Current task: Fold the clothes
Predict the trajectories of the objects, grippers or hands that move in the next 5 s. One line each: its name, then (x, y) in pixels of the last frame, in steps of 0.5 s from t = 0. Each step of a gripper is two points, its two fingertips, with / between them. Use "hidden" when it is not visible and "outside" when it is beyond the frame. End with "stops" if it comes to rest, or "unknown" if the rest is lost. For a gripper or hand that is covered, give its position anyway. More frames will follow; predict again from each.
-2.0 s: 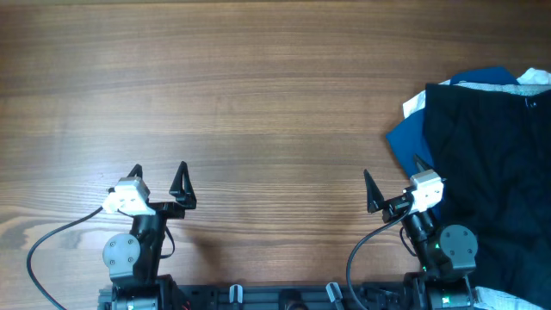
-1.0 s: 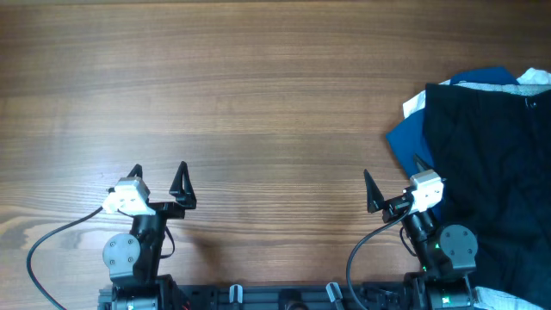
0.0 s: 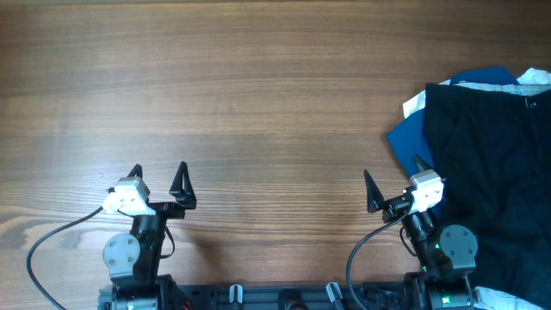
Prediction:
black shorts: (501, 189) (501, 189) (501, 189) (501, 189) (501, 189) (501, 189) (501, 189) (501, 189) (501, 189) (494, 159) (323, 168)
robot's left gripper: (140, 165)/(182, 163) (140, 165)/(182, 163) (140, 165)/(182, 163) (140, 165)/(182, 163) (140, 165)/(182, 163) (134, 166)/(176, 162) (130, 156)/(174, 153) (131, 109)/(172, 93) (138, 113)/(178, 96) (139, 109)/(179, 94) (104, 70)/(154, 58)
robot's right gripper: (367, 172)/(411, 156) (367, 172)/(411, 156) (367, 172)/(411, 156) (367, 172)/(411, 156) (367, 172)/(411, 156) (367, 172)/(411, 156) (361, 170)/(403, 146) (379, 76)/(417, 86) (431, 109)/(446, 123) (472, 30)/(472, 30) (293, 79)/(322, 71)

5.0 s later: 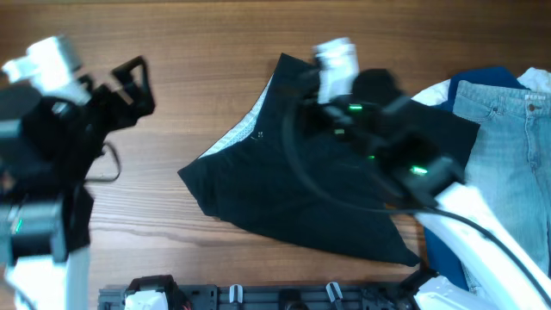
black shorts: (323, 168) (323, 168) (254, 132) (230, 114) (244, 114) (254, 114) (247, 115) (222, 122) (220, 122) (232, 132) (257, 139)
robot's left gripper: (104, 70)/(154, 58) (259, 91)/(286, 98) (173, 84)/(173, 84) (98, 71)/(125, 62) (84, 81)/(117, 70) (188, 151)/(211, 148) (169, 159)/(169, 159) (147, 154)/(148, 154) (147, 155)/(148, 154) (141, 156)/(146, 154) (133, 164)/(153, 157)
robot's right gripper: (293, 79)/(322, 71) (344, 96)/(370, 101) (350, 105)/(376, 111) (311, 124)/(338, 128) (294, 42)/(322, 44) (331, 70)/(367, 74) (332, 118)/(361, 117) (292, 150)/(311, 140) (315, 160)/(316, 160) (344, 118)/(368, 124) (352, 145)/(359, 146)

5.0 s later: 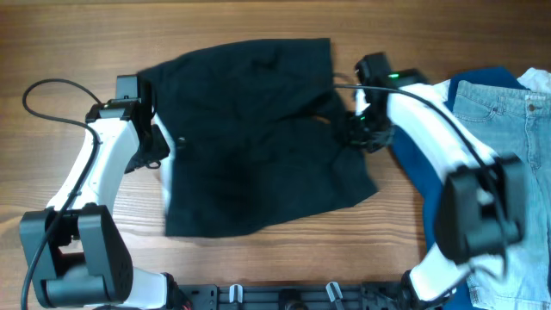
black shorts: (257, 139) (267, 140) (217, 144) (219, 149) (253, 151) (275, 144) (291, 139) (291, 141) (261, 149) (248, 150) (252, 146)
robot's left gripper: (133, 164)/(153, 157) (174, 123)/(178, 122) (106, 154)/(120, 141) (119, 158)/(139, 143) (154, 154)/(179, 143) (156, 154)/(185, 143) (193, 167)/(217, 163) (218, 178)/(221, 177) (169, 175)/(169, 175) (141, 173)/(148, 169) (147, 148)/(163, 140)
robot's right gripper: (352, 145)/(359, 146) (347, 110)/(376, 114) (321, 155)/(341, 158) (373, 173)/(384, 175) (301, 67)/(317, 78) (353, 81)/(371, 93) (357, 113)/(372, 117) (356, 113)/(373, 118) (359, 129)/(380, 135) (338, 140)/(339, 140) (360, 138)/(379, 144)

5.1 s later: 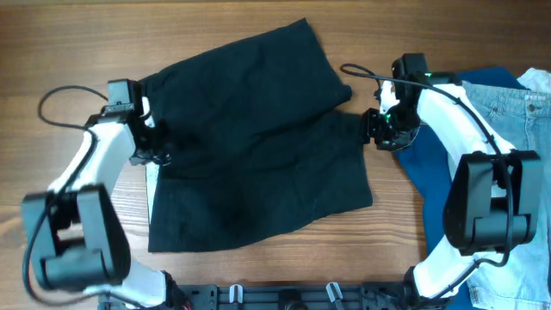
black shorts: (253, 145) (208, 137) (223, 141) (226, 142) (220, 139) (219, 130) (220, 127) (217, 120) (215, 114) (215, 110) (212, 111)
robot's left gripper: (160, 151)/(174, 146) (122, 140)/(122, 140) (110, 148)/(119, 139) (113, 187)/(126, 175) (117, 209)/(136, 191) (144, 232)/(159, 212) (175, 253)/(189, 238) (180, 246)/(180, 246) (136, 178)/(136, 178) (116, 159)/(116, 159) (118, 178)/(118, 178)
robot's right gripper: (356, 142)/(375, 147) (331, 171)/(349, 173) (340, 197)/(342, 197) (341, 201)/(362, 206) (340, 204)/(340, 204) (344, 148)/(344, 149) (343, 147)/(344, 147) (344, 147)/(344, 148) (340, 61)/(340, 61) (327, 84)/(329, 85) (290, 104)/(303, 103)

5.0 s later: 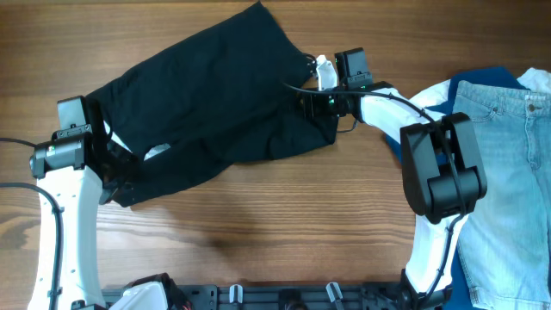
black shorts: (212, 111) (212, 111) (234, 113) (242, 116) (229, 119) (223, 123) (230, 129) (237, 136) (241, 139) stops
robot's left gripper: (118, 178)/(118, 178) (119, 180)/(119, 179) (135, 202)/(135, 202) (132, 146)/(132, 146) (128, 147)/(128, 147) (99, 164)/(113, 145) (140, 165)/(160, 152) (137, 167)/(159, 155) (134, 172)/(162, 158) (134, 172)/(162, 158) (131, 172)/(165, 154)
robot's right gripper: (290, 104)/(303, 103) (297, 110)/(297, 110) (360, 59)/(360, 59) (303, 26)/(303, 26) (292, 3)/(292, 3) (282, 24)/(302, 36) (311, 87)/(319, 88) (337, 131)/(354, 134) (297, 87)/(309, 86) (306, 67)/(306, 67) (308, 69)/(318, 67)

